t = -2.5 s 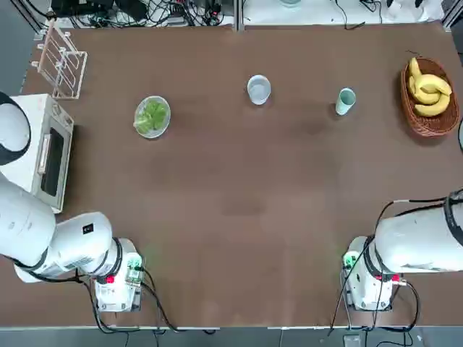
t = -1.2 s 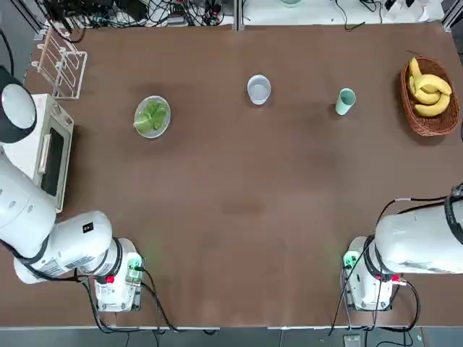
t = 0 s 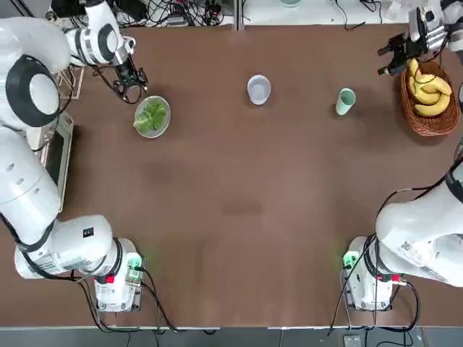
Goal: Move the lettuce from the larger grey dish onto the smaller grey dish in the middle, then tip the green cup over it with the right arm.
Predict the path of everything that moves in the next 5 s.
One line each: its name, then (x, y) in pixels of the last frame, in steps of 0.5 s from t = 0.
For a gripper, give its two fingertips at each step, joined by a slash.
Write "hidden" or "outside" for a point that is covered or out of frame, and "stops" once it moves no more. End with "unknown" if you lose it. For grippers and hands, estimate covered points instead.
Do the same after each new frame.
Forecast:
green lettuce leaf: (150, 116) (150, 117) (150, 117) (148, 111) (150, 70) (188, 72) (225, 75) (256, 77) (256, 78) (257, 80) (257, 82)
green cup: (346, 101) (346, 101) (346, 101) (346, 101) (346, 101) (345, 101) (345, 101) (344, 101) (341, 98) (334, 86) (327, 74)
left gripper: (127, 100)/(146, 90) (133, 108)/(148, 100) (139, 116)/(150, 110) (142, 114)/(146, 111) (144, 72)/(148, 69) (182, 74)/(186, 71) (220, 77)/(224, 74) (251, 79)/(255, 75) (251, 81)/(256, 75) (244, 80)/(254, 67) (226, 60)/(239, 46)
right gripper: (379, 72)/(378, 53) (371, 89)/(370, 69) (363, 106)/(361, 85) (357, 108)/(354, 87) (355, 111)/(352, 90) (352, 111)/(349, 90) (349, 112)/(346, 91) (346, 112)/(344, 92) (341, 108)/(339, 91) (334, 96)/(332, 79) (328, 83)/(326, 68)

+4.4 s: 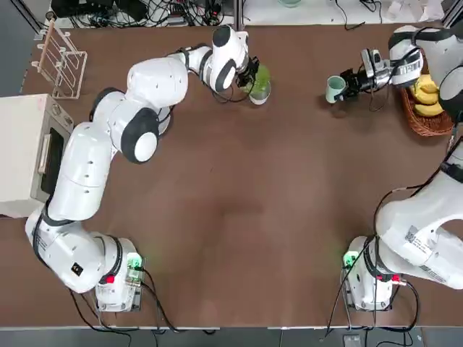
green cup: (335, 89) (329, 77) (322, 65) (308, 57) (293, 63) (283, 71) (278, 76) (275, 81) (272, 85) (270, 83) (269, 83)
left gripper: (247, 85)/(257, 72) (230, 64)/(242, 50) (212, 44)/(227, 29) outside outside outside outside outside outside outside outside
right gripper: (336, 98)/(333, 82) (329, 86)/(327, 70) (322, 73)/(321, 58) (307, 64)/(307, 51) (291, 68)/(292, 57) (280, 76)/(284, 66) (274, 80)/(279, 72) (270, 83)/(277, 76) (266, 86)/(274, 81) (264, 83)/(273, 80) (263, 81)/(274, 81)

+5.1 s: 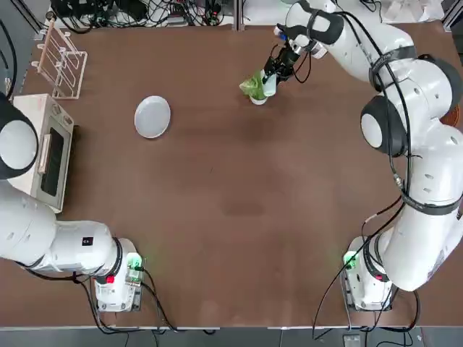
green cup: (268, 83) (267, 81) (267, 82) (266, 83) (267, 84) (267, 85) (267, 85) (270, 79) (284, 69) (306, 67) (333, 75)
right gripper: (263, 81)/(274, 82) (260, 78)/(273, 82) (260, 78)/(273, 83) (259, 79)/(273, 84) (259, 80)/(274, 86) (259, 80)/(274, 89) (259, 80)/(274, 90) (263, 76)/(276, 80) (281, 72)/(287, 64) (306, 74)/(306, 61) (334, 85)/(331, 68)

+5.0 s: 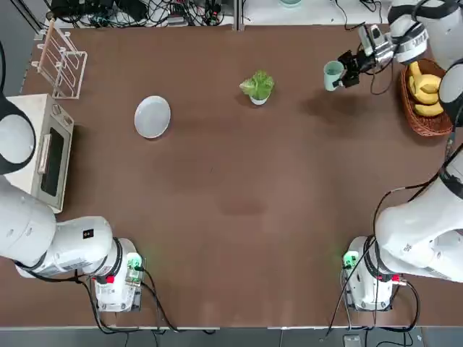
green cup: (333, 75) (353, 95) (350, 101) stops
right gripper: (334, 85)/(331, 68) (354, 106)/(351, 87) (350, 111)/(348, 93) (351, 113)/(348, 91) (357, 111)/(353, 88) (372, 94)/(369, 72) (374, 62)/(374, 48) (365, 40)/(361, 36) (377, 28)/(362, 24) (394, 19)/(375, 15) (413, 11)/(391, 8)

